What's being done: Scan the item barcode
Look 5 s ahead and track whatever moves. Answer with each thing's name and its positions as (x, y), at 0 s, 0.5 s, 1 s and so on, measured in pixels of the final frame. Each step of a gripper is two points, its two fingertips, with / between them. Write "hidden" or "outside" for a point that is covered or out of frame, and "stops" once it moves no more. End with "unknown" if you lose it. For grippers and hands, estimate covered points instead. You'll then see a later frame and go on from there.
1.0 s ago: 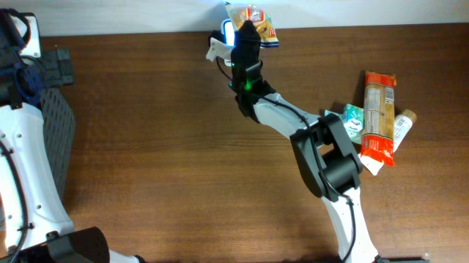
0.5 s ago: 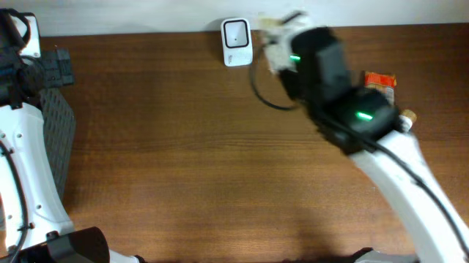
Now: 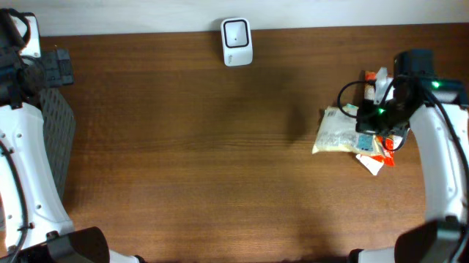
yellow snack bag: (347, 133) (322, 148) stops
robot's left gripper: (7, 67)/(58, 62) (7, 67)/(58, 62) (7, 67)/(58, 62) (7, 67)/(58, 62) (7, 67)/(58, 62) (7, 67)/(58, 62) (7, 67)/(58, 62) (7, 67)/(58, 62) (7, 67)/(58, 62) (39, 72)/(101, 74) (98, 128)/(148, 132)
robot's right gripper: (359, 126)/(359, 126) (367, 99)/(395, 105) (343, 109)/(391, 106) (351, 113)/(401, 109) (350, 90)/(402, 79) (329, 147)/(372, 137) (329, 160)/(368, 155) stops

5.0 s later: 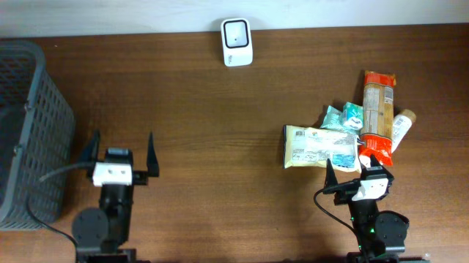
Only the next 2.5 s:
robot's left gripper: (98, 128)/(148, 132) (115, 161)/(158, 164) (118, 165)/(160, 168) stops

